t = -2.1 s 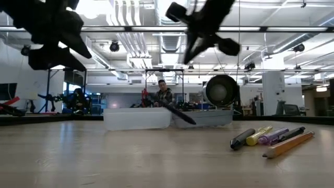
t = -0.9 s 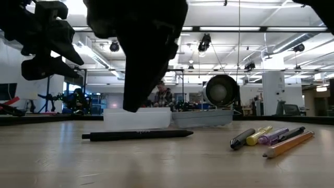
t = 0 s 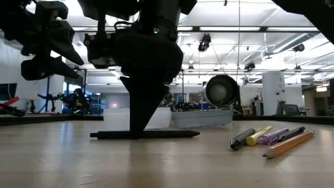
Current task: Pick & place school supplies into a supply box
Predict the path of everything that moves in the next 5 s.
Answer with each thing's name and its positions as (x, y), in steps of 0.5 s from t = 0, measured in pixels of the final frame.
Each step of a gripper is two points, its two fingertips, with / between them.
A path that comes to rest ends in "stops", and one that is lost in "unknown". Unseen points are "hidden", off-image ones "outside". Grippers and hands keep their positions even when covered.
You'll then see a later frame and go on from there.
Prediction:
black pen with white logo: (145, 135) (140, 56) hidden hidden hidden hidden hidden hidden hidden hidden hidden
robot's left gripper: (78, 73)/(82, 62) (78, 73)/(82, 62) (76, 72)/(79, 60) (74, 71)/(77, 60) (75, 70)/(77, 59) (76, 74)/(79, 62) (81, 75)/(83, 63) (84, 70)/(87, 57) (122, 65)/(129, 54) (191, 47)/(207, 34) (210, 107)/(230, 101)
robot's right gripper: (138, 147)/(139, 147) (125, 59)/(126, 59) (131, 91)/(131, 91) (139, 101)/(148, 103) (164, 53)/(171, 58) outside/(328, 83) outside outside/(309, 121) outside outside outside

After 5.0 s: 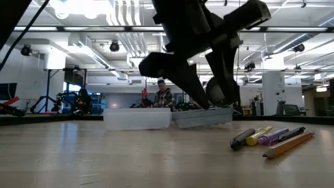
robot's left gripper: (210, 107)/(230, 101) (225, 124)/(246, 116) (233, 68)/(253, 53) (145, 21)/outside (105, 10)/outside (84, 20)/(72, 5) (79, 48)/(68, 36) (73, 64)/(62, 53) (71, 29)/(59, 16) stops
robot's right gripper: outside outside outside outside (325, 71)/(318, 73) (299, 75)/(291, 77) outside/(329, 88) outside/(324, 107) outside/(323, 121) (322, 133)/(304, 130) (319, 144)/(302, 140)

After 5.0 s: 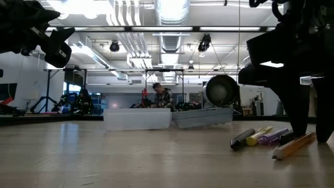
orange pencil: (294, 146) (275, 140) (274, 124) (200, 67) hidden hidden hidden hidden hidden hidden hidden
black click pen: (289, 136) (281, 135) (278, 134) stops
dark grey pen: (243, 139) (222, 137) (215, 136) stops
yellow pen: (259, 136) (249, 134) (245, 133) stops
purple mechanical pencil: (273, 137) (262, 135) (257, 134) stops
robot's right gripper: (319, 144)/(302, 140) (318, 146)/(310, 144) (313, 137)/(311, 137) (225, 64)/(225, 65) (134, 61)/(134, 62) (126, 99)/(127, 99) (121, 87)/(130, 94) (195, 62)/(195, 66) (305, 100)/(285, 99) (314, 128)/(293, 123) (297, 131)/(279, 126)

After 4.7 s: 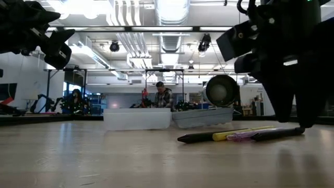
black click pen: (278, 134) (278, 134) (279, 134) (284, 135) (289, 122) (232, 94) (151, 90) hidden hidden hidden hidden
robot's right gripper: (305, 127)/(286, 122) (288, 134)/(272, 129) (287, 134)/(273, 129) (294, 143)/(285, 140) (294, 141)/(293, 140) (194, 56)/(194, 56) (146, 91)/(147, 92) (132, 78)/(138, 83) (207, 64)/(205, 67) (206, 78)/(197, 81) (188, 94)/(179, 95)

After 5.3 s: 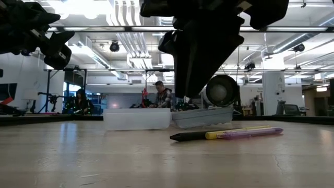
dark grey pen: (210, 135) (211, 135) (210, 133) (195, 120) (156, 98) (148, 103) hidden hidden hidden hidden hidden
yellow pen: (239, 132) (240, 132) (252, 133) (296, 138) stops
purple mechanical pencil: (250, 134) (251, 134) (262, 135) (302, 142) stops
robot's right gripper: (188, 94)/(179, 94) (198, 138)/(188, 133) (204, 149)/(200, 146) (159, 98)/(159, 98) (148, 90)/(149, 91) (142, 96)/(146, 97) (128, 89)/(138, 93) (117, 102)/(125, 105) (130, 110)/(131, 110) (123, 99)/(130, 101) (141, 78)/(147, 79)

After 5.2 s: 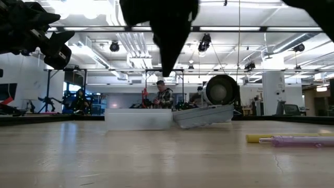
yellow pen: (294, 138) (294, 138) (294, 138) (292, 137) (290, 137) (288, 136) (288, 135) (286, 135) (233, 110) (145, 86) (122, 105)
robot's right gripper: (166, 73)/(165, 74) (238, 53)/(236, 56) (272, 56)/(268, 59) (329, 107)/(302, 105) outside/(309, 128) (312, 143)/(297, 139) (311, 155)/(304, 151) (297, 158)/(298, 157) (216, 96)/(217, 96) (142, 75)/(142, 75) (124, 108)/(129, 110)

